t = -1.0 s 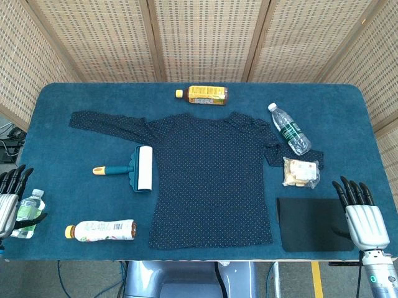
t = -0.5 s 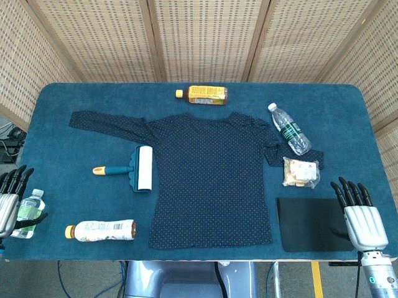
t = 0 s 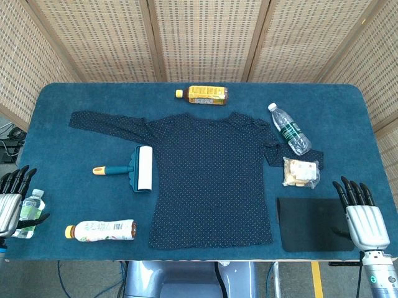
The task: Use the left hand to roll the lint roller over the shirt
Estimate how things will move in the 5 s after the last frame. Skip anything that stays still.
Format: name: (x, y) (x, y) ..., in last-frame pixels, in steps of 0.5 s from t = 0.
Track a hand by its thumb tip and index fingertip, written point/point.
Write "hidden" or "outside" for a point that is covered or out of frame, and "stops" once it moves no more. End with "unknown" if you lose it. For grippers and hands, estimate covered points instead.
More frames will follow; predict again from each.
teal lint roller with white roll: (134, 169) (134, 169) (134, 169) (134, 169) (134, 169) (134, 169) (135, 169) (134, 167) (136, 161) (149, 160) (165, 166)
left hand: (50, 214)/(37, 169) (55, 203)/(42, 158) (80, 185)/(77, 163) (93, 176)/(90, 163) (100, 173)/(98, 159) (109, 176)/(107, 163) (115, 178)/(113, 166) (113, 174)/(112, 164) (113, 165)/(112, 158) (126, 163)/(126, 155) (144, 169)/(148, 155)

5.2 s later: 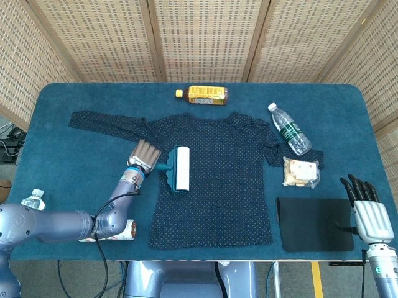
teal lint roller with white roll: (172, 168) (190, 173) (185, 175) (175, 174) (172, 173) (190, 176) (179, 174) (158, 168) (144, 165) (137, 169) (137, 169)
left hand: (150, 172)/(157, 155) (172, 175)/(179, 159) (169, 175)/(175, 160) (158, 174)/(165, 159) (154, 174)/(160, 159) (174, 177)/(180, 162) (161, 176)/(168, 160) (137, 171)/(140, 158) (119, 170)/(122, 154) (109, 173)/(116, 144) (88, 193)/(84, 155)
right hand: (335, 223)/(340, 178) (336, 222)/(342, 177) (336, 223)/(341, 178) (334, 224)/(339, 179) (332, 224)/(337, 180) (332, 223)/(338, 179) (331, 224)/(336, 180) (330, 226)/(333, 181) (329, 227)/(332, 182) (330, 227)/(333, 181) (333, 226)/(336, 178)

